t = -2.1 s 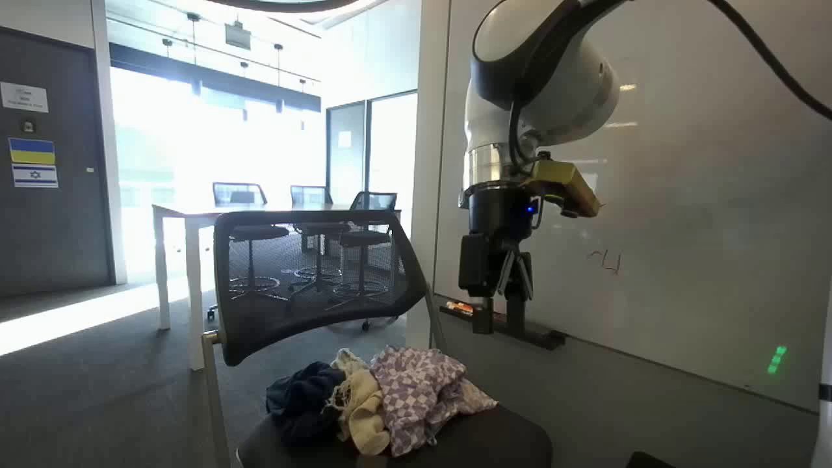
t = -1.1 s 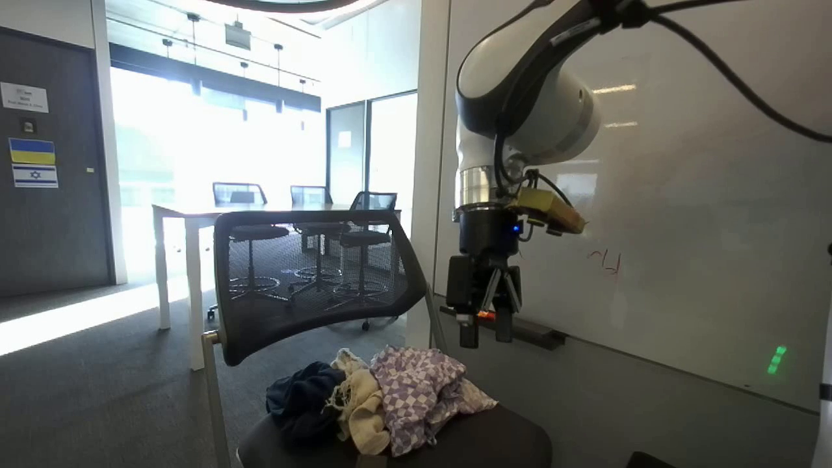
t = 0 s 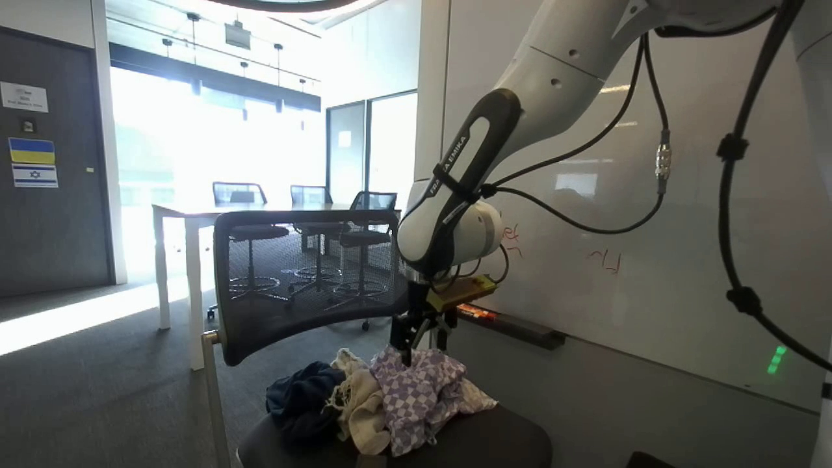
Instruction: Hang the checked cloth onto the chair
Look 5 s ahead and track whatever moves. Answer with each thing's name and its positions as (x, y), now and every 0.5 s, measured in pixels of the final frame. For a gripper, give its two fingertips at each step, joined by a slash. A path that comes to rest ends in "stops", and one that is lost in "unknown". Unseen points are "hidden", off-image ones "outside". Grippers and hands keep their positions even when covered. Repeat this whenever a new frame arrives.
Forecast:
purple checked cloth: (424, 396) (424, 398) (424, 399) (424, 398) (421, 393) (405, 378) (379, 356) (336, 317) (290, 275) (260, 258) (292, 339)
gripper: (441, 349)/(409, 364) (449, 359)/(418, 375) (449, 370)/(420, 385) (440, 378)/(428, 384) (426, 367)/(423, 368) (417, 323)/(413, 324) (374, 285)/(370, 286) (278, 231)/(274, 233) (231, 159)/(227, 161) (247, 141)/(244, 143) (274, 149)/(257, 161)

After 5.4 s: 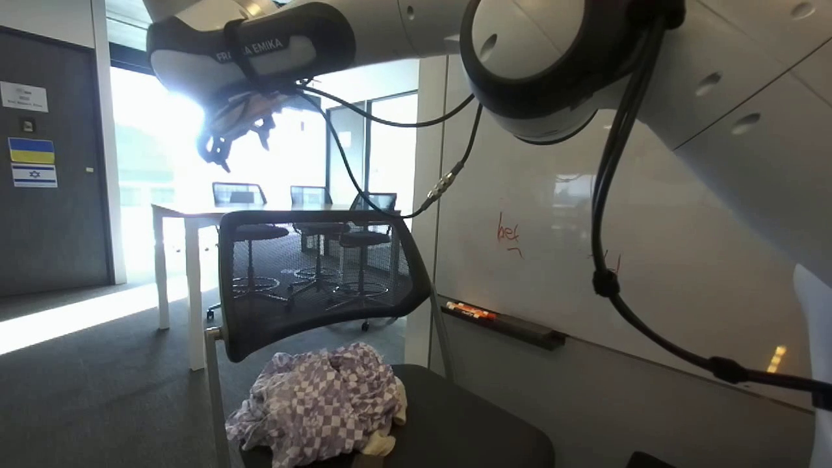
gripper: (267, 148)/(232, 168) (290, 178)/(251, 197) (277, 253)/(231, 268) (241, 258)/(188, 271) (244, 274)/(195, 287) (246, 284)/(197, 301) (249, 286)/(202, 310) (239, 287)/(193, 308) (239, 302)/(220, 310) (232, 310)/(215, 316) (229, 326)/(212, 331)

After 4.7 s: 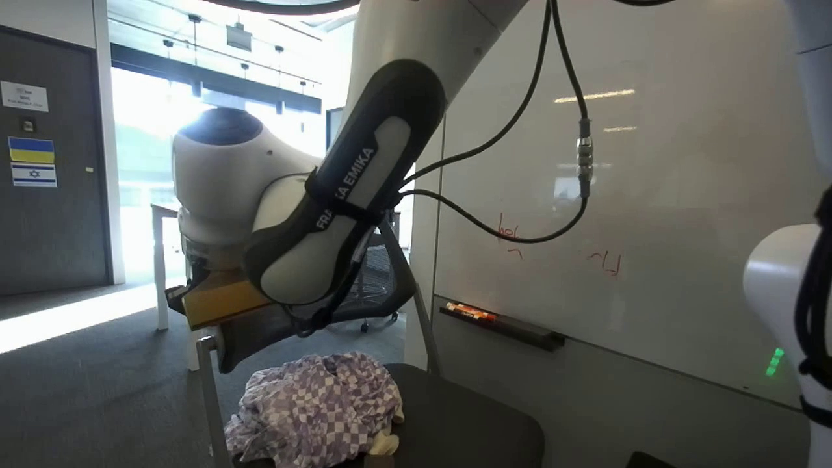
gripper: (229, 315)/(213, 321) (233, 329)/(216, 335) (241, 333)/(223, 339) (247, 330)/(230, 336) (264, 336)/(233, 346) (390, 335)/(341, 354) (456, 331)/(416, 346) (418, 369)/(381, 385) (372, 375)/(339, 395) (385, 392)/(359, 418) (376, 405)/(362, 418)

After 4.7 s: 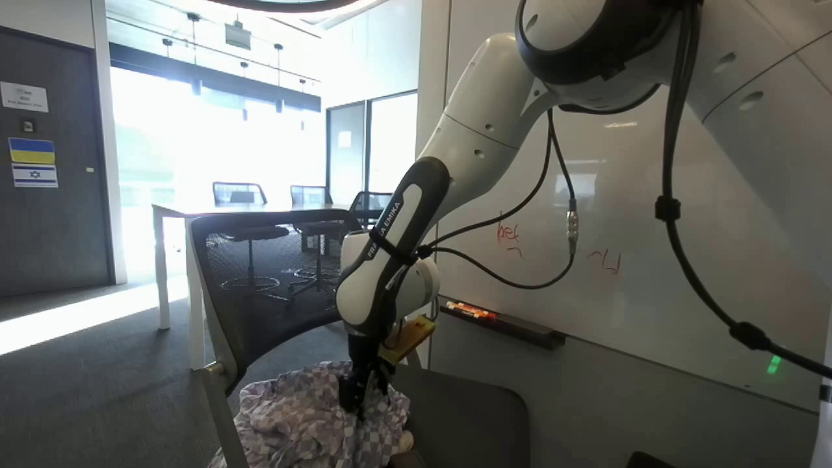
purple checked cloth: (317, 420) (317, 419) (314, 411) (307, 371) (280, 315) (248, 273) (240, 259) (241, 264) (243, 271) stops
gripper: (383, 398)/(360, 421) (373, 407)/(365, 415) (358, 376)/(354, 379) (347, 306)/(343, 309) (292, 236)/(287, 239) (240, 171)/(234, 174) (226, 155)/(220, 159) (216, 158)/(209, 163) (223, 146)/(192, 167) (255, 160)/(214, 190) (281, 185)/(236, 217)

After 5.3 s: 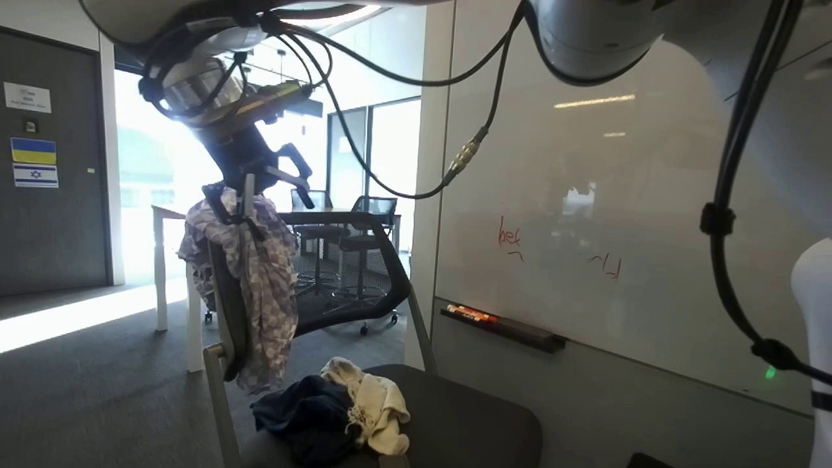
cream cloth: (369, 404) (369, 404) (369, 404) (369, 404) (369, 404) (369, 405) (370, 407) (372, 407) (375, 409) (364, 375) (342, 314)
gripper: (310, 206)/(265, 236) (362, 252)/(327, 271) (407, 324)/(387, 341) (413, 379)/(397, 401) (397, 382)/(382, 404) (390, 390)/(374, 411) (382, 399)/(367, 421) (378, 406)/(370, 417) (379, 410)/(375, 414) (373, 386)/(369, 390) (348, 295)/(342, 299)

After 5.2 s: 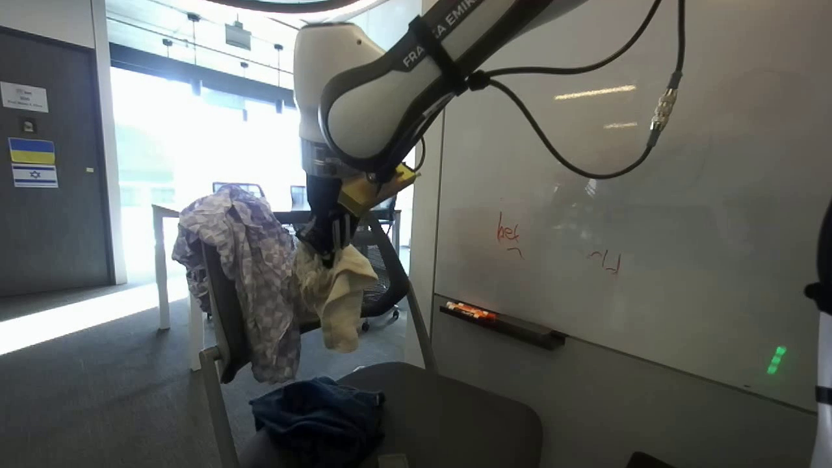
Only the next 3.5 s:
cream cloth: (333, 290) (308, 243) (283, 196) (270, 190) (274, 203) (338, 348) (360, 393) (360, 393)
gripper: (336, 260)/(330, 265) (305, 185)/(298, 190) (282, 159)/(274, 164) (268, 151)/(261, 156) (273, 156)/(264, 163) (279, 156)/(246, 180) (291, 187)/(247, 217) (298, 209)/(247, 238)

